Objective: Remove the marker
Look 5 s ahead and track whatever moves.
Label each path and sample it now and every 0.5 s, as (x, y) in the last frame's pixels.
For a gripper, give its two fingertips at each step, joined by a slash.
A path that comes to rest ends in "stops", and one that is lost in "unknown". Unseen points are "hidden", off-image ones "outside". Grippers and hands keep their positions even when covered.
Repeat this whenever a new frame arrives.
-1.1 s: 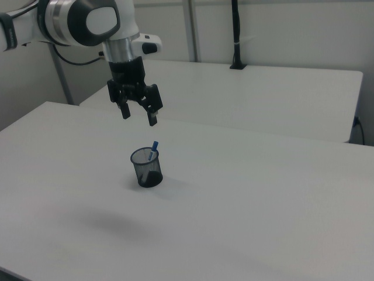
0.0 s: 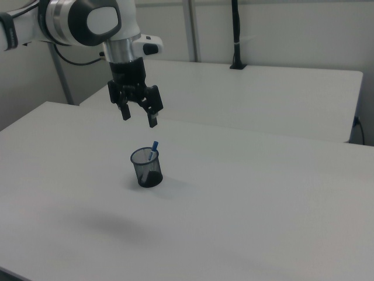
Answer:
blue and white marker: (150, 162) (150, 162) (150, 162) (150, 162) (150, 162) (150, 162) (150, 159) (151, 154) (152, 149) (146, 120) (117, 136)
gripper: (154, 125)/(129, 119) (154, 124)/(129, 118) (155, 125)/(131, 118) (156, 127)/(132, 121) (163, 131)/(142, 124) (164, 139)/(150, 134) (162, 148)/(151, 144) (159, 147)/(153, 145) (159, 139)/(156, 138) (155, 96)/(150, 95) (117, 115)/(112, 114)

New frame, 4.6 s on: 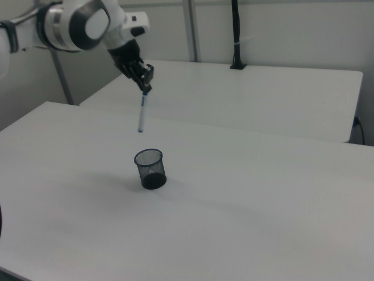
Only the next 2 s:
blue and white marker: (143, 110) (107, 146) (85, 173) (83, 187) (82, 202)
gripper: (148, 90)/(144, 89) (107, 127)/(103, 126) (94, 164)/(89, 163) (90, 185)/(86, 184) (97, 187)/(83, 185)

